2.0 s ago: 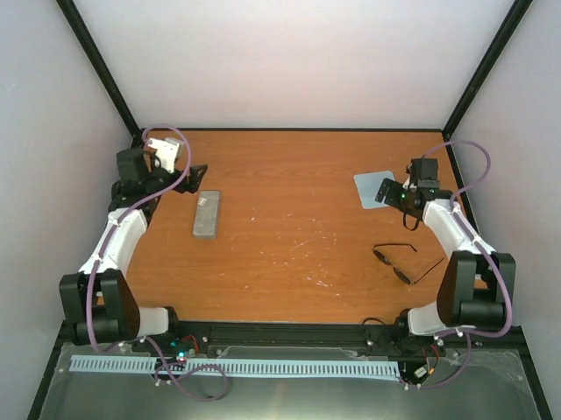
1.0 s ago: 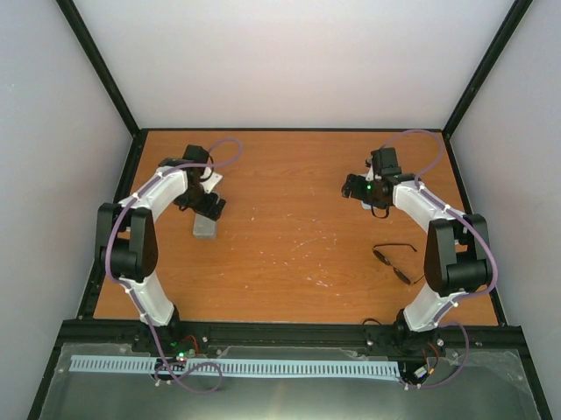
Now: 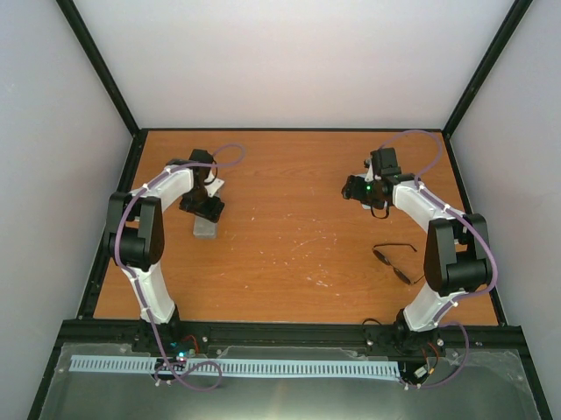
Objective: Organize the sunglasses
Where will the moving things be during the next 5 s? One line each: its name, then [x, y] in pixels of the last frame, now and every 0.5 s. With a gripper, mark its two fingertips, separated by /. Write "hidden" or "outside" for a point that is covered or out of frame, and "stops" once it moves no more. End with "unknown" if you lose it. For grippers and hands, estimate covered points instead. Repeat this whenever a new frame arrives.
grey glasses case with green lining: [207, 214] [206, 215] [211, 214] [220, 212] [225, 211] [225, 211] [225, 211] [224, 211] [236, 208] [270, 185] [285, 166]
robot's left gripper: [196, 212]/[217, 220] [196, 214]/[217, 222] [197, 215]/[217, 222] [237, 190]/[242, 192] [234, 173]/[250, 181] [210, 196]/[233, 207] [210, 205]/[234, 216] [215, 209]/[233, 217] [224, 211]/[241, 217] [263, 183]/[274, 185] [278, 169]/[283, 171]
robot's right gripper: [342, 191]/[364, 198] [342, 192]/[364, 198] [343, 192]/[363, 198] [325, 175]/[343, 180] [313, 176]/[330, 178] [310, 188]/[328, 191] [310, 189]/[328, 191] [311, 191]/[327, 193] [309, 189]/[325, 192] [306, 187]/[319, 190] [301, 174]/[310, 177]

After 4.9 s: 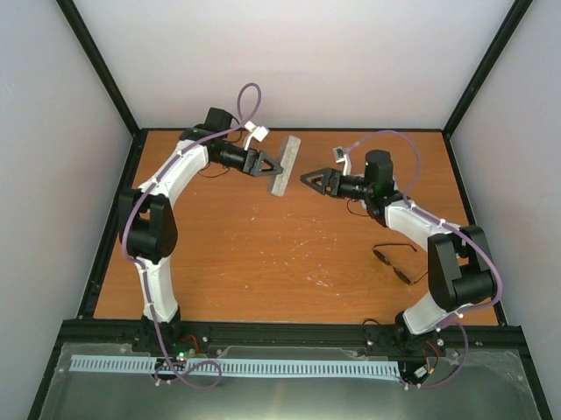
grey glasses case with green lining: [284, 166] [287, 164] [290, 161] [294, 164] [294, 165] [295, 166] [296, 168] [298, 171] [297, 175] [299, 167] [297, 153]
robot's left gripper: [276, 170]/[282, 171] [283, 167]/[282, 168] [288, 168]/[285, 169] [291, 169]/[288, 171] [290, 170]/[289, 171] [291, 170]/[289, 172] [282, 166]/[290, 175] [284, 170]/[294, 180] [272, 169]/[285, 180] [268, 171]/[278, 180] [270, 173]/[273, 177]
robot's right gripper: [301, 178]/[311, 182] [300, 164]/[306, 165] [298, 154]/[303, 153] [297, 166]/[299, 166] [296, 165]/[297, 164] [294, 166]/[295, 166] [294, 168]/[298, 167] [295, 170]/[299, 171] [302, 176]/[308, 176] [303, 172]/[310, 171] [303, 156]/[307, 156]

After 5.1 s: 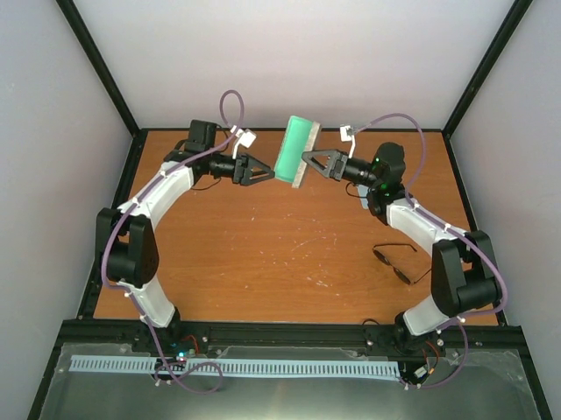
grey glasses case with green lining: [297, 151] [293, 151] [291, 149] [288, 154] [272, 210] [272, 196] stops
light blue cleaning cloth: [378, 190] [378, 190] [378, 190] [378, 190] [378, 190] [378, 190] [378, 190] [378, 190] [378, 190] [375, 192] [368, 198]
robot's left gripper: [270, 171]/[274, 175] [278, 168]/[281, 171] [281, 169]/[282, 170] [268, 164]/[270, 166] [253, 199]/[253, 203] [255, 178]/[255, 182] [258, 171]/[258, 180] [255, 165]/[256, 194] [244, 134]/[262, 162] [240, 141]/[260, 166] [241, 142]/[262, 168]
robot's right gripper: [303, 155]/[306, 155] [298, 156]/[301, 156] [296, 153]/[299, 152] [340, 162]/[360, 165] [353, 173]/[379, 181] [352, 172]/[377, 181] [349, 176]/[374, 184] [352, 177]/[376, 185] [368, 190]/[369, 191] [367, 201]/[368, 202] [352, 211]/[353, 211]

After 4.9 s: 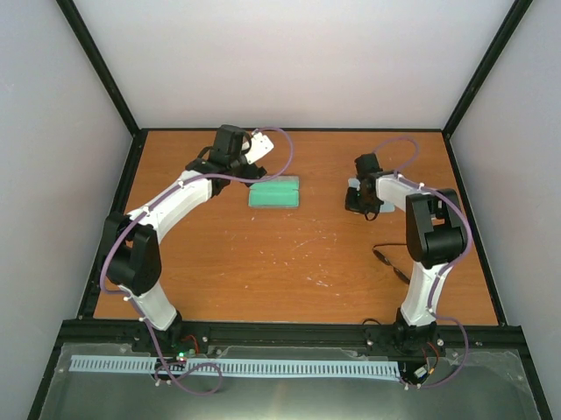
light blue cleaning cloth: [371, 195] [353, 212] [342, 224] [342, 225] [342, 224] [333, 233] [326, 241] stops
robot's left gripper: [241, 142]/[261, 167] [242, 146]/[262, 171] [241, 147]/[263, 172] [239, 150]/[262, 174] [237, 148]/[261, 172] [239, 150]/[262, 173] [261, 168]/[276, 188] [282, 202]/[290, 216] [283, 197]/[292, 210] stops
robot's right gripper: [354, 209]/[355, 209] [334, 228]/[334, 228] [324, 247]/[324, 247] [328, 233]/[329, 233] [336, 234]/[337, 234] [321, 247]/[322, 247] [310, 255]/[324, 254] [345, 216]/[356, 217] [341, 221]/[350, 220] [339, 222]/[346, 221] [340, 223]/[341, 223]

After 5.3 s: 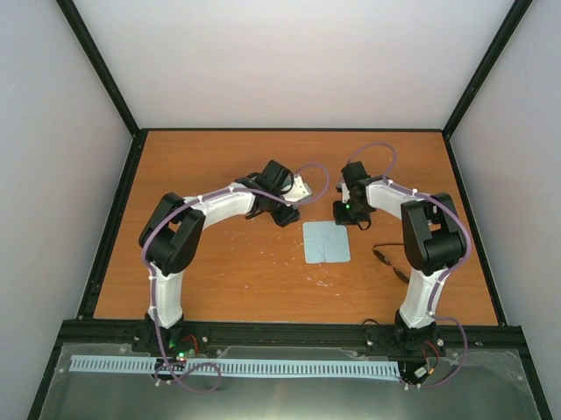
robot's left gripper: [290, 206]/[298, 219] [295, 213]/[303, 226] [303, 218]/[309, 229] [307, 223]/[309, 226] [308, 225]/[308, 225] [306, 221]/[306, 221] [307, 219]/[307, 219] [307, 233]/[307, 233] [309, 243]/[309, 243] [306, 245]/[306, 246] [299, 240]/[304, 249]
robot's right gripper: [340, 222]/[341, 222] [340, 222]/[341, 222] [340, 222]/[341, 222] [340, 222]/[341, 222] [340, 223]/[340, 223] [339, 217]/[340, 217] [341, 225]/[341, 225] [341, 235]/[341, 235] [339, 245]/[342, 245] [338, 249]/[342, 249] [338, 242]/[351, 243]

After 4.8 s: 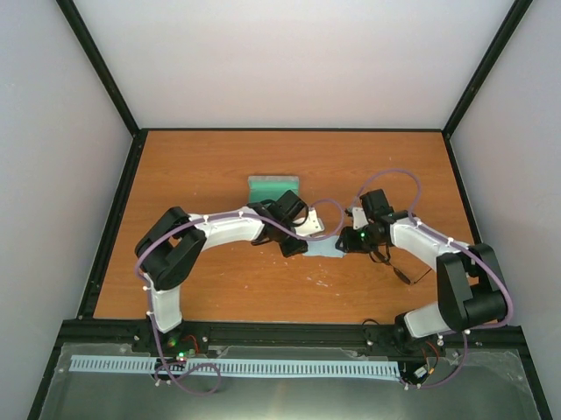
light blue cleaning cloth: [323, 246] [323, 246] [323, 246] [323, 246] [323, 246] [323, 246] [323, 246] [318, 244] [305, 232] [287, 215] [280, 207]
robot's left gripper: [302, 242]/[306, 251] [294, 228]/[299, 236] [291, 223]/[297, 230] [292, 223]/[299, 232] [296, 233]/[301, 241] [300, 235]/[304, 242] [304, 241]/[304, 241] [297, 235]/[297, 235] [284, 228]/[284, 228] [265, 209]/[265, 209] [256, 202]/[256, 202]
robot's right gripper: [337, 246]/[346, 247] [339, 236]/[353, 237] [339, 238]/[349, 238] [341, 239]/[341, 239] [341, 239]/[341, 239] [341, 239]/[341, 239] [340, 239]/[341, 239] [336, 234]/[337, 234] [321, 221]/[322, 221] [304, 207]/[304, 207] [294, 196]/[295, 196]

